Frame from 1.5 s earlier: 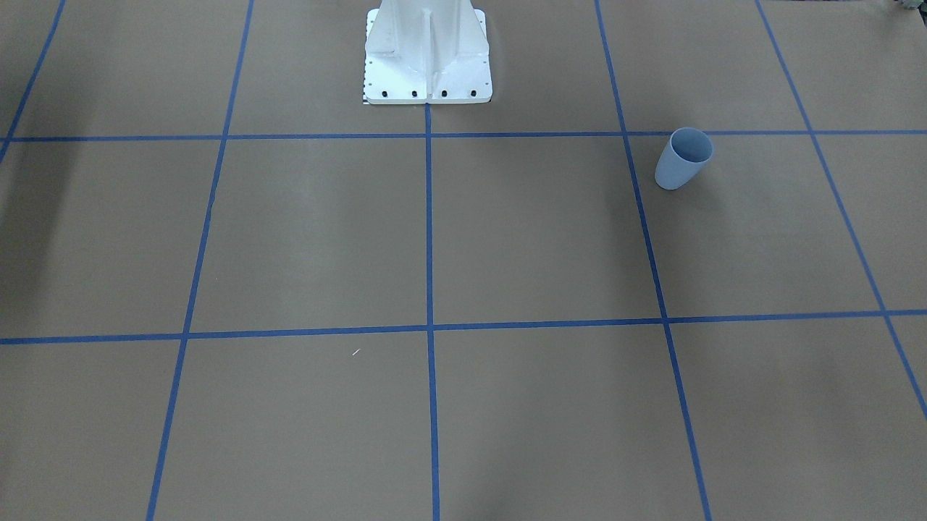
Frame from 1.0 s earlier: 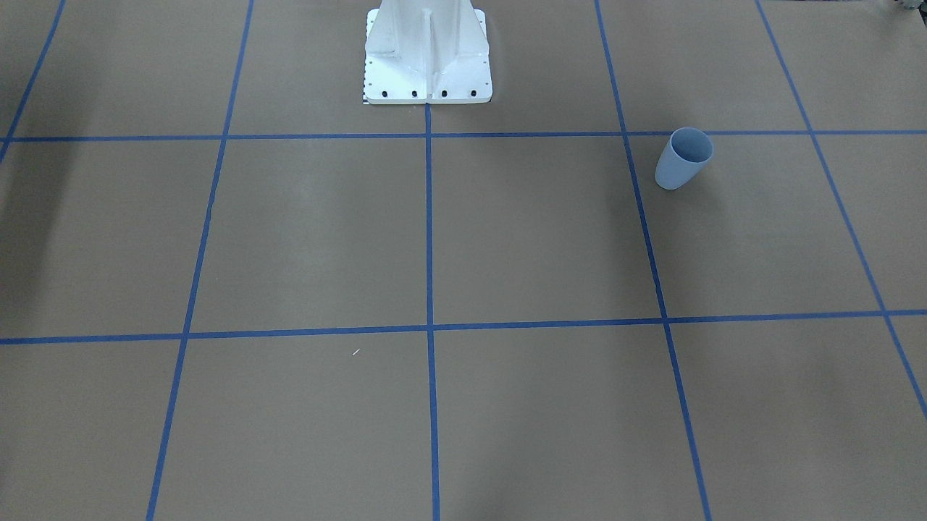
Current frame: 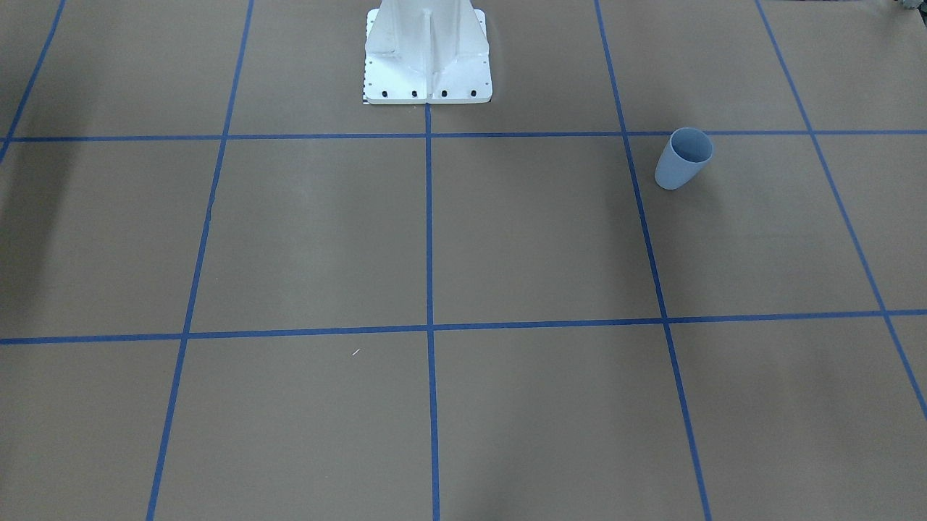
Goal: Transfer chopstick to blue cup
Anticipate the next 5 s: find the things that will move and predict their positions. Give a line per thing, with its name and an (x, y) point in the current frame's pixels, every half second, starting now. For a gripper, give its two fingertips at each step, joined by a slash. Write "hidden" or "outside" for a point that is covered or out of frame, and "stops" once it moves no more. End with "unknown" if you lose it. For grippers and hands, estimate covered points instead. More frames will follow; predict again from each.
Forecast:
blue cup: (682, 158) (682, 158) (682, 158) (682, 158) (682, 158) (682, 158) (682, 158) (682, 158) (679, 155) (675, 153) (623, 186)
robot's left gripper: outside outside outside/(886, 182) (806, 141)/(763, 144) (747, 130)/(703, 134) (743, 135)/(700, 140) (733, 140)/(691, 146) (723, 140)/(685, 145) (700, 146)/(696, 147) (698, 142)/(696, 142) (673, 159)/(671, 160)

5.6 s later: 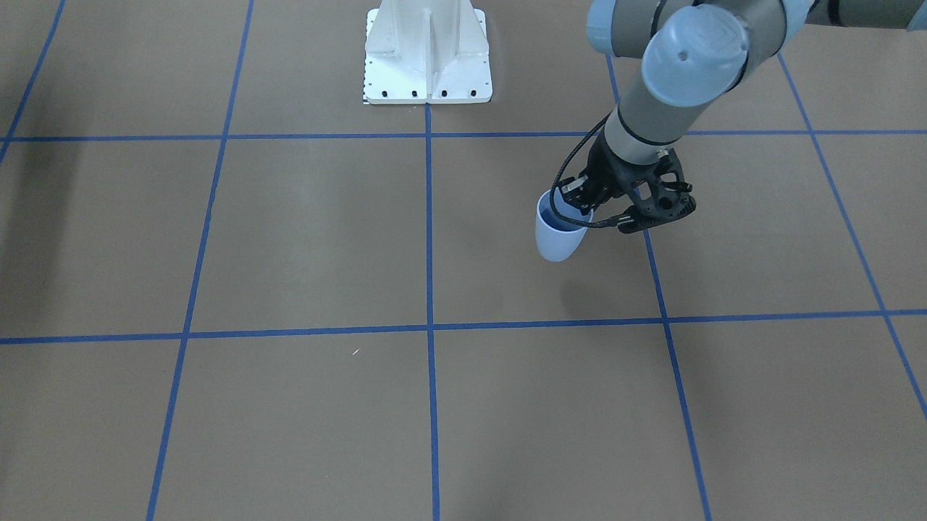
blue cup: (561, 226) (478, 270) (450, 269) (433, 264) stops
robot's left gripper: (586, 209)/(583, 209) (499, 250)/(497, 251) (465, 256)/(463, 257) (452, 246)/(449, 247) (452, 253)/(443, 256) (474, 244)/(430, 257) (523, 225)/(465, 240) (531, 224)/(471, 238) (534, 225)/(475, 239) (540, 224)/(482, 238) (549, 218)/(492, 232)

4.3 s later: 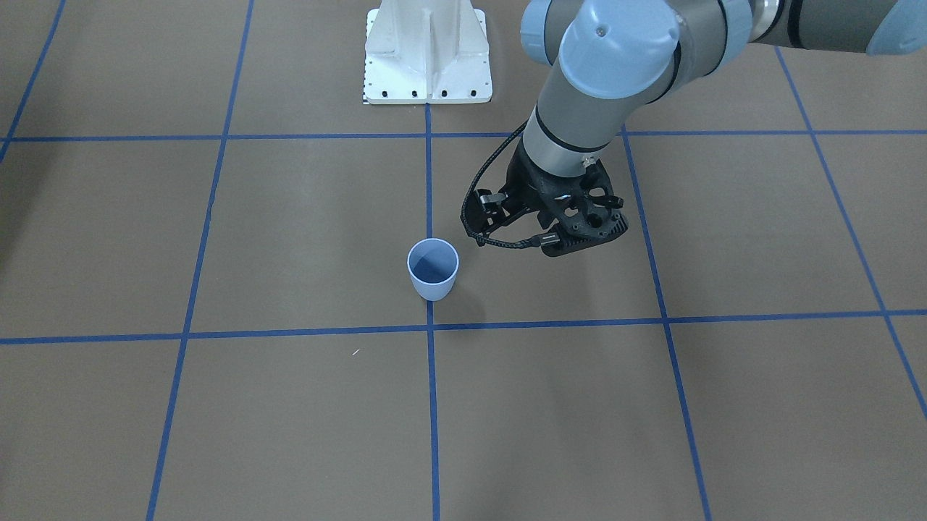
robot's left gripper: (539, 224)/(480, 239) (548, 219)/(490, 233) (550, 217)/(493, 231) (550, 215)/(492, 228) (549, 212)/(491, 225) (548, 211)/(490, 223) (547, 208)/(488, 219) (546, 205)/(487, 216) (549, 206)/(490, 217) (580, 217)/(522, 228) (723, 249)/(661, 256)
robot's right gripper: outside outside outside outside outside outside outside outside outside outside (41, 168)/(34, 168)

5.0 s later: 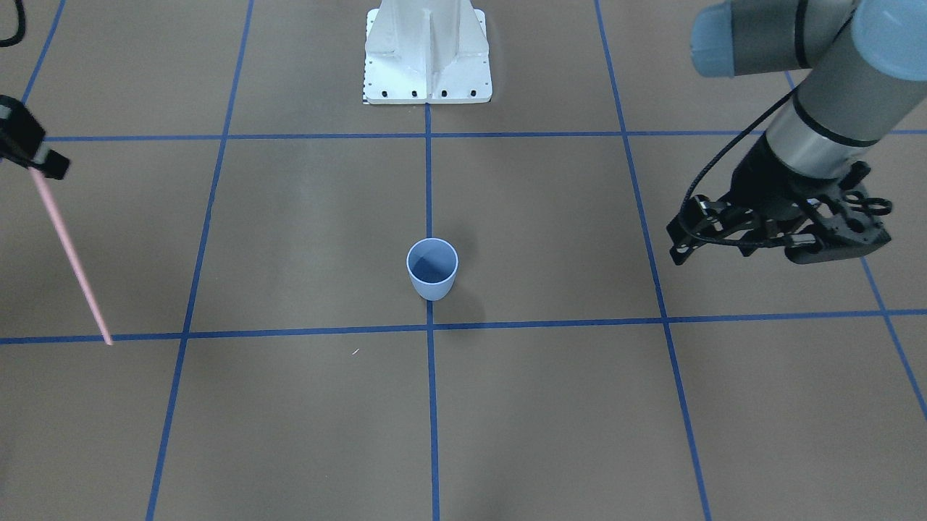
pink chopstick: (70, 253) (264, 226) (452, 200) (445, 203) (432, 207) (419, 215) (434, 228) stops
robot's left gripper: (736, 252)/(674, 259) (850, 277)/(784, 279) (884, 288)/(818, 290) (887, 291)/(822, 293) (886, 291)/(821, 293) (886, 292)/(820, 294) (886, 291)/(821, 294) (889, 292)/(824, 295) (904, 292)/(838, 295) outside/(926, 273) outside
robot's right gripper: (66, 172)/(58, 171) (336, 164)/(329, 164) (454, 139)/(447, 139) (456, 146)/(449, 146) (434, 151)/(427, 151) (420, 164)/(414, 164) (433, 185)/(420, 185) (449, 197)/(397, 208) (257, 248)/(199, 272) outside outside

